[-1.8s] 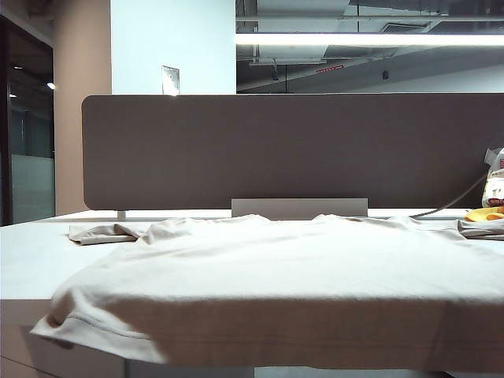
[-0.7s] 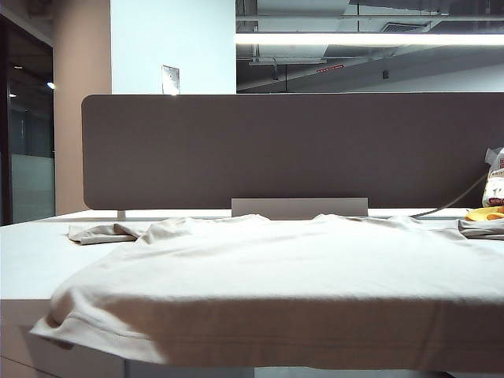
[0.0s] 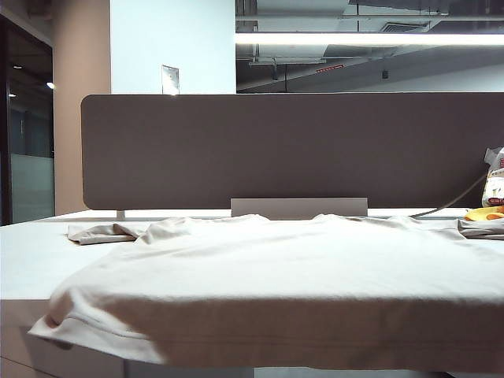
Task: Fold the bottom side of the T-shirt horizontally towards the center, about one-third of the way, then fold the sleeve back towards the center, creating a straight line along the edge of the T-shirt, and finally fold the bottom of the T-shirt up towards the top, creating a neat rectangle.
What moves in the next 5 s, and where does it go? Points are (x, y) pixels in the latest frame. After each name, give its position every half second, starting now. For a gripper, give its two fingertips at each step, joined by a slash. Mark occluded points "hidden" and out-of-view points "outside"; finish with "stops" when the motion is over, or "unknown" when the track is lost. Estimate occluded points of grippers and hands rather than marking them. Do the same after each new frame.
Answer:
light beige T-shirt: (295, 292) (295, 292) (295, 292) (295, 292) (295, 292) (295, 292) (295, 292) (296, 293) (297, 293) (300, 293) (304, 286)
robot's left gripper: outside outside outside (61, 235)/(63, 234) (48, 263)/(73, 250) (35, 290)/(80, 261) (22, 324)/(85, 287) (38, 325)/(98, 288) (51, 332)/(90, 308) (82, 310)/(83, 310) (97, 298)/(99, 296)

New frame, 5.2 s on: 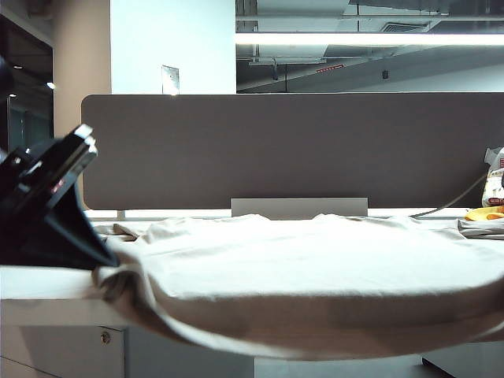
light beige T-shirt: (307, 280) (311, 270) (310, 255) (309, 238) (310, 223) (310, 219) (309, 232) (297, 255) (295, 255) stops
robot's left gripper: (113, 272)/(115, 270) (119, 248)/(121, 246) (134, 195)/(135, 194) (106, 191)/(108, 189) (121, 168)/(123, 166) (128, 148)/(130, 147) (100, 188)/(102, 187) (62, 222)/(104, 200) (64, 232)/(123, 187) (53, 234)/(114, 202) (131, 186)/(168, 129)
robot's right gripper: outside outside outside (494, 171)/(496, 173) (485, 152)/(487, 154) (477, 138)/(479, 140) (501, 178)/(502, 179) (502, 195)/outside outside outside outside

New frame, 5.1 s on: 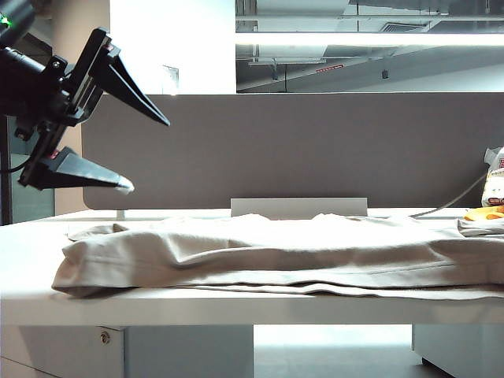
light beige T-shirt: (293, 258) (293, 258) (294, 258) (295, 258) (295, 258) (297, 257) (299, 256) (304, 251) (315, 236) stops
robot's left gripper: (131, 186)/(168, 128) (48, 268)/(112, 218) (64, 266)/(126, 220) (69, 268)/(131, 226) (70, 267)/(125, 231) (76, 263)/(119, 235) (100, 247)/(101, 246) (116, 232)/(118, 231) (143, 169)/(145, 168) (74, 221)/(115, 199) (58, 253)/(109, 223)
robot's right gripper: outside outside outside outside outside outside outside outside (497, 155)/(500, 157) stops

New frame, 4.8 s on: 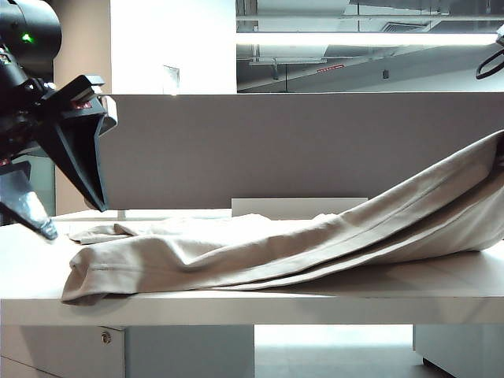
light beige T-shirt: (313, 235) (313, 235) (318, 234) (324, 230) (318, 223) (315, 210) (306, 201) (307, 201) (308, 210) (292, 232) (290, 235)
robot's left gripper: (57, 237)/(106, 212) (69, 267)/(120, 235) (95, 278)/(108, 269) (121, 234)/(123, 233) (128, 183)/(129, 182) (128, 155)/(129, 154) (130, 132)/(131, 132) (135, 167)/(137, 166) (145, 169)/(146, 168) (138, 189)/(168, 177) (125, 172)/(170, 161)
robot's right gripper: (497, 154)/(500, 156) (497, 154)/(500, 156) (497, 154)/(500, 156) (497, 154)/(500, 156) (493, 149)/(495, 151) (478, 143)/(481, 145) (463, 149)/(466, 150) (456, 155)/(458, 156) (457, 170)/(459, 171) (431, 155)/(471, 173) (428, 144)/(469, 162)

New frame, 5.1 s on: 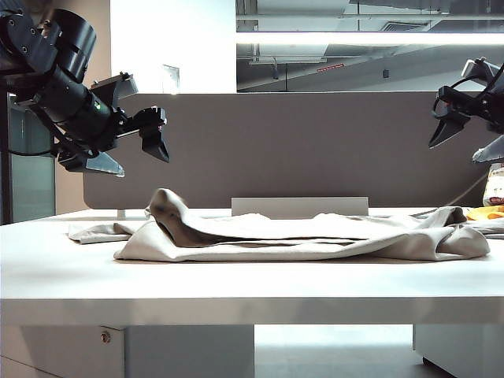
robot's left gripper: (124, 170)/(169, 160) (94, 183)/(144, 173) (100, 187)/(148, 177) (98, 194)/(146, 185) (96, 197)/(145, 189) (100, 190)/(147, 181) (102, 185)/(149, 177) (99, 198)/(146, 190) (96, 204)/(144, 196) (102, 206)/(149, 196) (102, 206)/(150, 196)
robot's right gripper: (428, 144)/(469, 162) (446, 170)/(474, 179) outside outside outside outside outside (469, 182)/(471, 183) (385, 189)/(387, 190) (351, 186)/(385, 208) (324, 176)/(357, 197)

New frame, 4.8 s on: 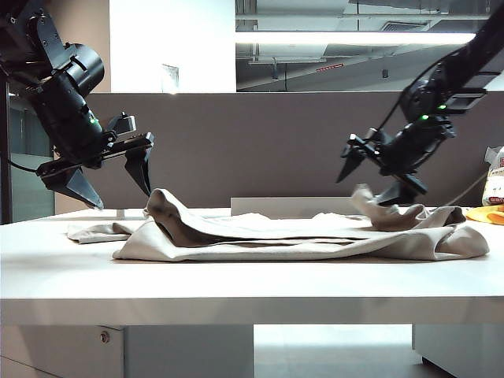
robot's left gripper: (103, 206)/(150, 196) (102, 206)/(150, 196) (103, 206)/(150, 195) (103, 206)/(150, 195) (87, 230)/(129, 217) (58, 201)/(103, 190) (55, 221)/(98, 211) (53, 238)/(97, 229) (90, 235)/(97, 232) (135, 214)/(137, 213) (189, 170)/(191, 170)
robot's right gripper: (335, 182)/(367, 206) (338, 178)/(377, 185) (354, 186)/(393, 176) (346, 165)/(381, 150) (321, 171)/(354, 172) (314, 173)/(347, 175) (313, 175)/(346, 178) stops

